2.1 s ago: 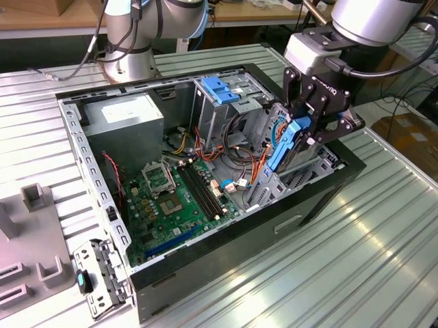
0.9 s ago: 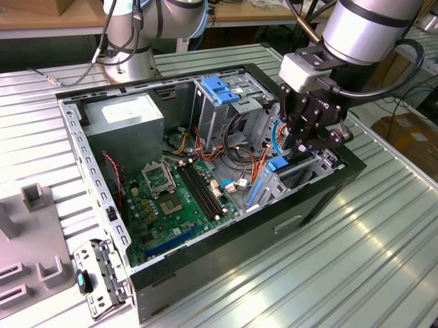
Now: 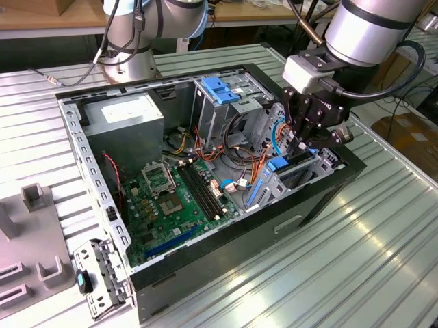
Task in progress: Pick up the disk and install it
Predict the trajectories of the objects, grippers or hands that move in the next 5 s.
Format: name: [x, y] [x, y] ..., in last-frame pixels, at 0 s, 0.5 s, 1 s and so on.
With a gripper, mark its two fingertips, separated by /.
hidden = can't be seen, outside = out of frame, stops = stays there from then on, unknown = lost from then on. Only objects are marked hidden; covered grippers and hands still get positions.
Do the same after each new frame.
gripper: [295, 150]/[295, 150] [295, 150]/[295, 150] [295, 150]/[295, 150] [298, 149]/[298, 149] [300, 149]/[300, 149] [302, 148]/[302, 148] [303, 148]/[303, 148] [304, 147]/[305, 147] [305, 147]/[305, 147] stops

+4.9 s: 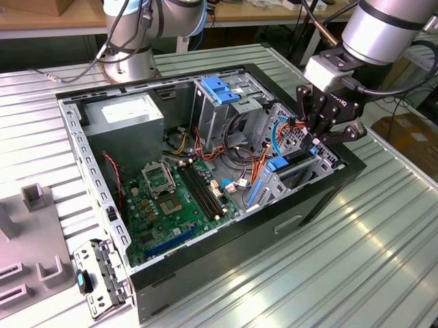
gripper: [307, 146]/[308, 146] [308, 145]/[308, 146] [308, 145]/[309, 145] [308, 145]/[309, 145] [309, 145]/[309, 145] [309, 144]/[309, 145] [309, 144]/[309, 144] [313, 143]/[313, 143] [316, 141]/[316, 141] stops

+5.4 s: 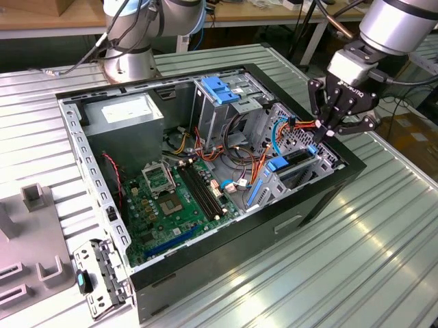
gripper: [319, 138]/[319, 138] [320, 136]/[321, 136] [321, 135]/[322, 135] [322, 133]/[322, 133] [321, 132]/[321, 132] [321, 131]/[321, 131] [318, 127]/[318, 128] [317, 126]/[318, 126] [318, 125]/[318, 126] [316, 125]/[320, 126] [315, 124]/[322, 127]

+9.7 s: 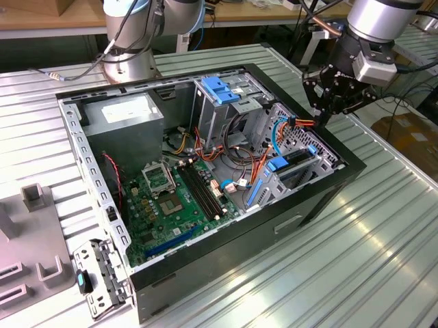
gripper: [317, 121]/[321, 122] [318, 121]/[321, 122] [317, 122]/[321, 123] [314, 123]/[317, 124] [312, 124]/[315, 125] [312, 125]/[315, 126] stops

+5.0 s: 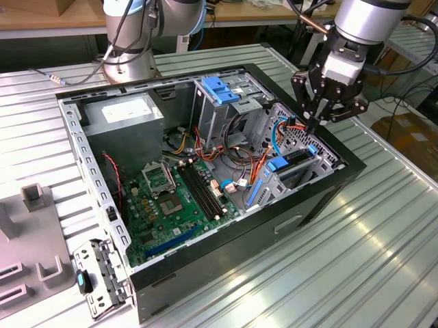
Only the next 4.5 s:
gripper: [309, 127]/[313, 128] [309, 127]/[313, 129] [309, 128]/[313, 130] [307, 129]/[311, 131] [307, 130]/[310, 132] [307, 131]/[310, 133] [305, 132]/[308, 134] [304, 133]/[307, 136] [302, 132]/[304, 134] [299, 133]/[302, 135]

